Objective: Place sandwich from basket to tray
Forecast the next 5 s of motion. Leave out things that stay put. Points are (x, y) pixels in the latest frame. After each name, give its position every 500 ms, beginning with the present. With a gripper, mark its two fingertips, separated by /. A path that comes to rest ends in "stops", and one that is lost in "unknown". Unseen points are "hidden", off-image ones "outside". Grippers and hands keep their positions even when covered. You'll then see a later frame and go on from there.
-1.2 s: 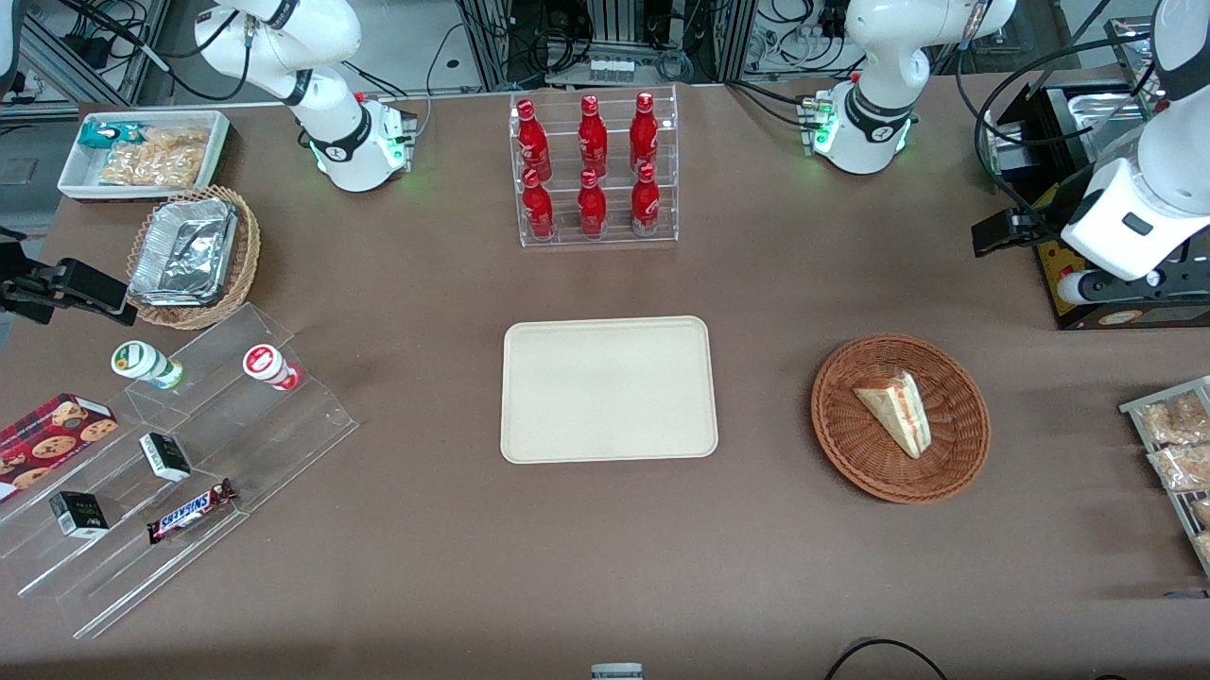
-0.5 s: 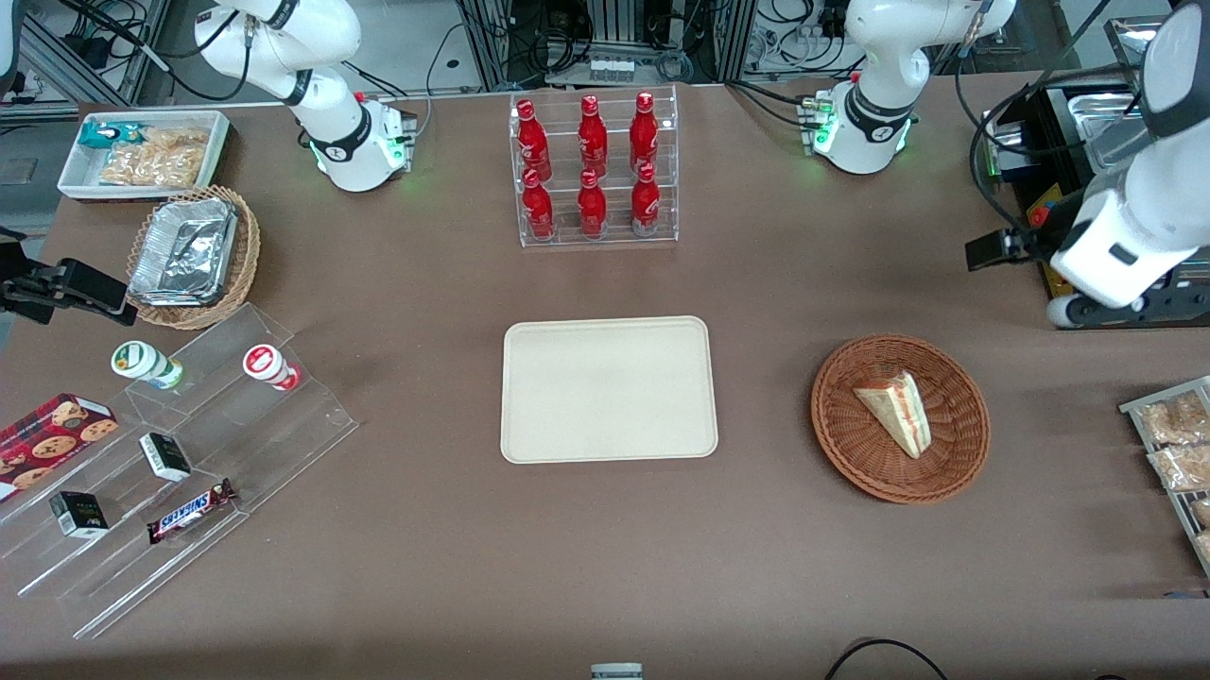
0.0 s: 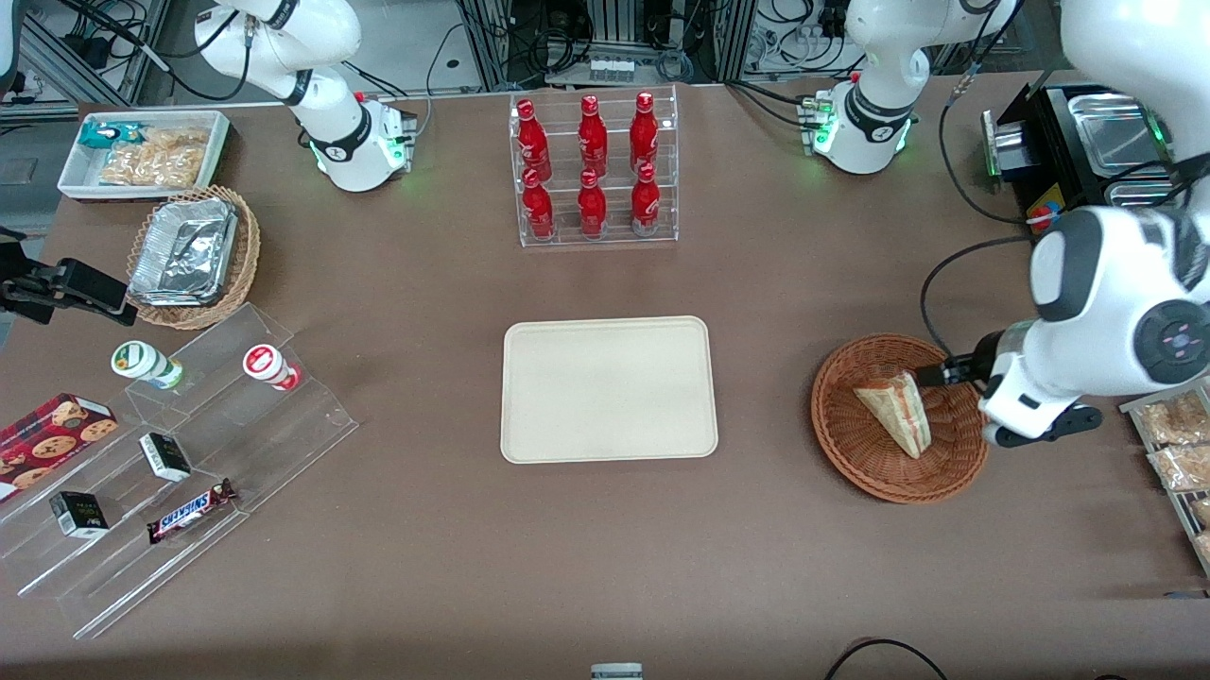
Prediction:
wedge sandwich: (896, 410) (896, 410) (896, 410) (858, 408) (794, 406) (714, 395) (636, 377) (624, 377) stops
gripper: (923, 375)/(981, 360) (895, 402)/(943, 378) (875, 405)/(918, 380) (884, 403)/(904, 391) (852, 396)/(863, 392) (695, 360)/(707, 359) (629, 351)/(642, 350) (618, 350)/(634, 350) (601, 359)/(645, 357) (691, 379)/(751, 365) (919, 329)/(991, 319)

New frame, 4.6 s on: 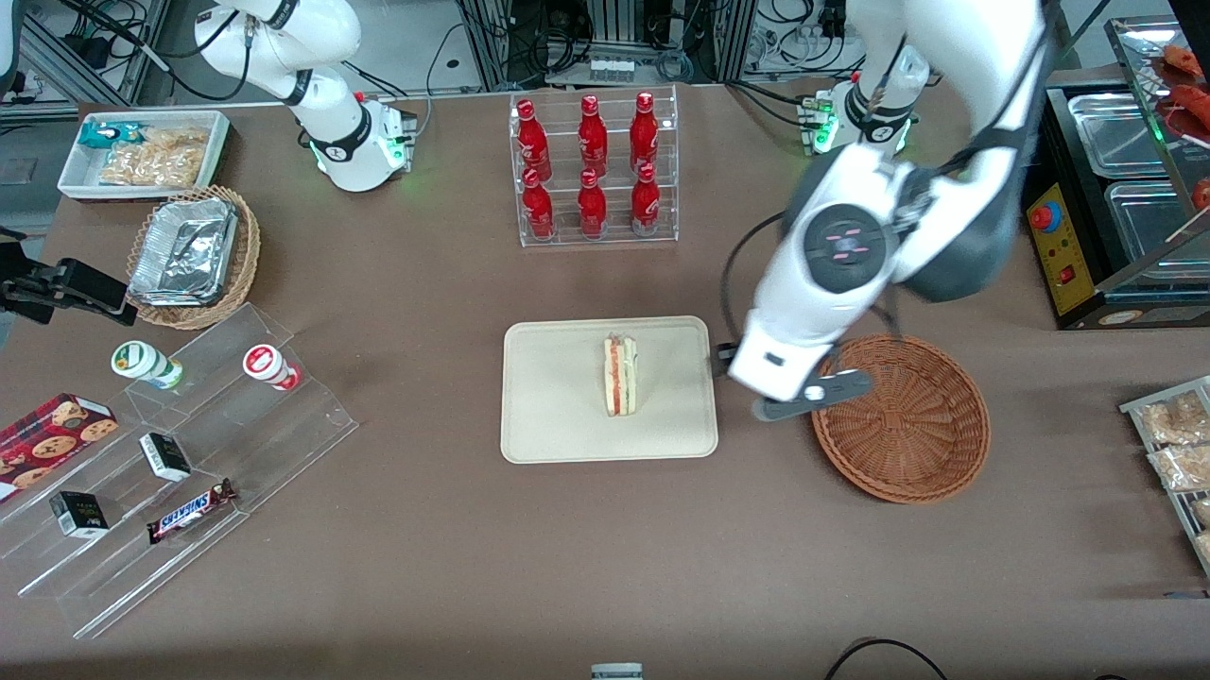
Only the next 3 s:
gripper: (730, 372)/(792, 355) (951, 315)/(1024, 304) (1004, 220)/(1090, 208) (1004, 213)/(1090, 202) (989, 217)/(1073, 208) (985, 211)/(1068, 202) (979, 209)/(1062, 201)

